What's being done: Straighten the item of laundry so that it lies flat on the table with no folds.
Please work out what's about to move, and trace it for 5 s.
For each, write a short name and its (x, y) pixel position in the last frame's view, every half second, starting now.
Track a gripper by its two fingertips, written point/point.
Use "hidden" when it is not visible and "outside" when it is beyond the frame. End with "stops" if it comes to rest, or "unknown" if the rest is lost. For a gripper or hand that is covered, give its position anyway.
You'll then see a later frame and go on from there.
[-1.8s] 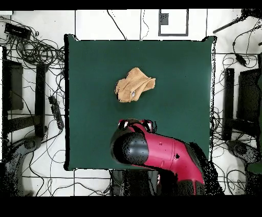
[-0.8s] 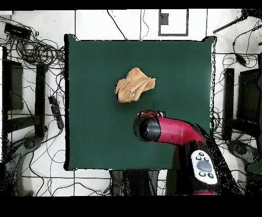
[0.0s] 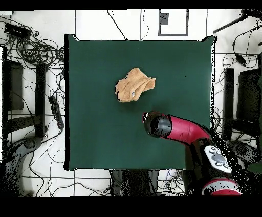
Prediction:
gripper: (150, 115)/(158, 116) (148, 113)/(155, 115) (148, 104)/(155, 106) (151, 96)/(157, 98) (155, 91)/(160, 94) (152, 90)/(157, 93) (148, 88)/(154, 91) (147, 87)/(153, 90) stops

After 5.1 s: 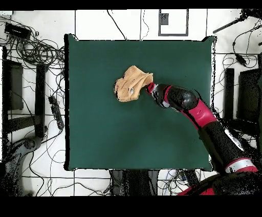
tan towel: (132, 84) (131, 83) (125, 84) (123, 85) stops
gripper: (145, 86)/(151, 89) (140, 87)/(144, 91) (129, 94)/(133, 97) (121, 100)/(125, 103) (118, 102)/(123, 105) (118, 101)/(123, 104) (117, 98)/(121, 101) (116, 96)/(121, 100) (112, 96)/(117, 100) (111, 96)/(116, 100) (117, 96)/(122, 99)

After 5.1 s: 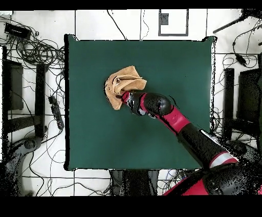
gripper: (119, 96)/(124, 99) (125, 92)/(130, 95) (133, 86)/(137, 90) (131, 86)/(135, 90) (124, 83)/(129, 87) (122, 77)/(126, 82) (121, 75)/(125, 79) (119, 78)/(120, 78) (120, 83)/(120, 83) (121, 86)/(121, 86) (121, 82)/(125, 86)

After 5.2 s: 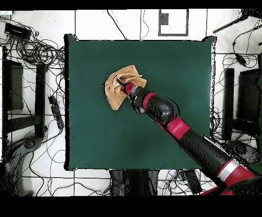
tan towel: (123, 86) (123, 86) (122, 86) (122, 86) (123, 86) (125, 86) (130, 90) (137, 97) (139, 105) (139, 109) (136, 112)
gripper: (121, 82)/(126, 85) (119, 84)/(124, 88) (114, 87)/(119, 90) (113, 86)/(119, 89) (117, 88)/(117, 88) (120, 87)/(120, 87) (127, 93)/(127, 93) (134, 102)/(134, 102) (135, 108)/(135, 108) (136, 117)/(136, 117) (129, 124)/(129, 124)

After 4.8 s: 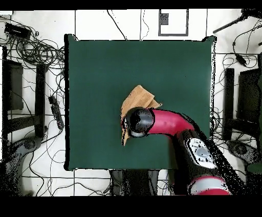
tan towel: (138, 112) (133, 111) (134, 111) (133, 111) (127, 108) (123, 106) (133, 113) (144, 117) (149, 119) stops
gripper: (133, 123)/(133, 123) (126, 123)/(126, 123) (131, 123)/(131, 123) (134, 123)/(134, 123) (128, 116)/(128, 116) (129, 111)/(129, 111) (140, 122)/(140, 122) (161, 116)/(165, 120) (177, 119)/(185, 123) (172, 121)/(180, 122) (167, 120)/(175, 121)

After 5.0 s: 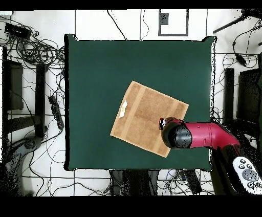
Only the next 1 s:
gripper: (167, 120)/(175, 121) (168, 116)/(176, 117) (165, 109)/(173, 110)

